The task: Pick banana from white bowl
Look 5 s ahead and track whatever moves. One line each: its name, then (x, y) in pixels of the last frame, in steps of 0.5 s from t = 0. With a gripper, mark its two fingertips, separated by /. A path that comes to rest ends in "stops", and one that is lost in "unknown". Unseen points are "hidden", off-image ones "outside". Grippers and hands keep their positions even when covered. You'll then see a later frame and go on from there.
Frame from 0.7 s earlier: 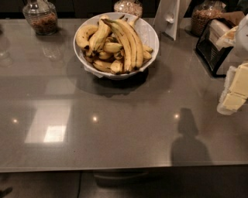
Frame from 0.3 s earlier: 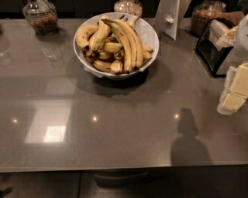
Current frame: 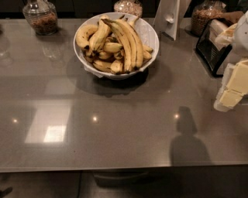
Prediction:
robot gripper with yellow fingers: (220, 108)/(216, 41) (203, 92)/(211, 35) (179, 73)/(195, 30) (156, 59)/(174, 24) (143, 51)/(162, 21) (136, 46)/(154, 21) (129, 41)/(146, 21) (125, 41)/(140, 23) (123, 41)/(137, 25) (124, 40)/(135, 28) (128, 38)/(136, 27)

